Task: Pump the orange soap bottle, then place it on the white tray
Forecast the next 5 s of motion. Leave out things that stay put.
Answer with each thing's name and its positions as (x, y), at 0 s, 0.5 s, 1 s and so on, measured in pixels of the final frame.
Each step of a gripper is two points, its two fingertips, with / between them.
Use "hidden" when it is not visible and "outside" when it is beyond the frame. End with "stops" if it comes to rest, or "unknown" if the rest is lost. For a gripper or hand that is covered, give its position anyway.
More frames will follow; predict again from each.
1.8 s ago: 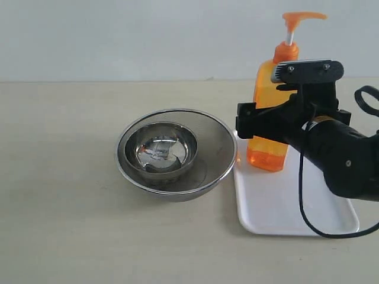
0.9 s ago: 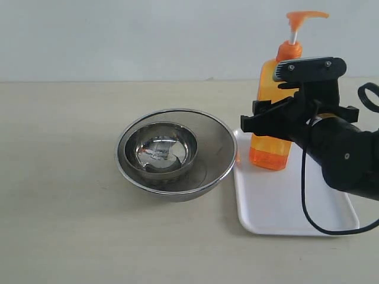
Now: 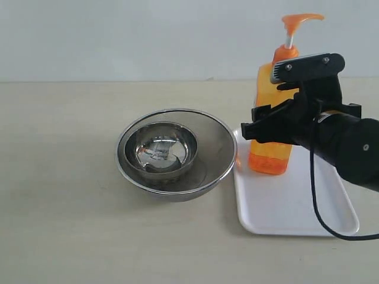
orange soap pump bottle: (275, 108) (281, 114) (285, 117) (289, 118) (293, 120) (295, 120) stops
robot's right gripper: (255, 111)/(296, 103) (261, 112)/(301, 101) (282, 117)/(323, 107) (277, 123)/(317, 113) (276, 125)/(316, 116) (259, 142)/(320, 127) (264, 121)/(329, 107) (275, 117)/(344, 105) (286, 171)/(353, 157) (257, 185)/(304, 177) (256, 198)/(258, 197)

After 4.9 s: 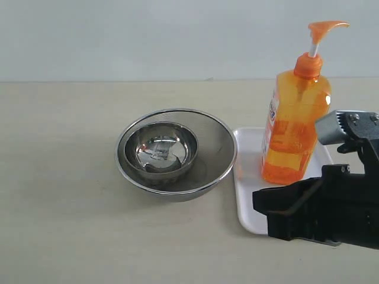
robot's right gripper: (256, 198)/(259, 197) (256, 198)/(258, 197) (357, 159)/(359, 159) outside outside outside outside outside stops

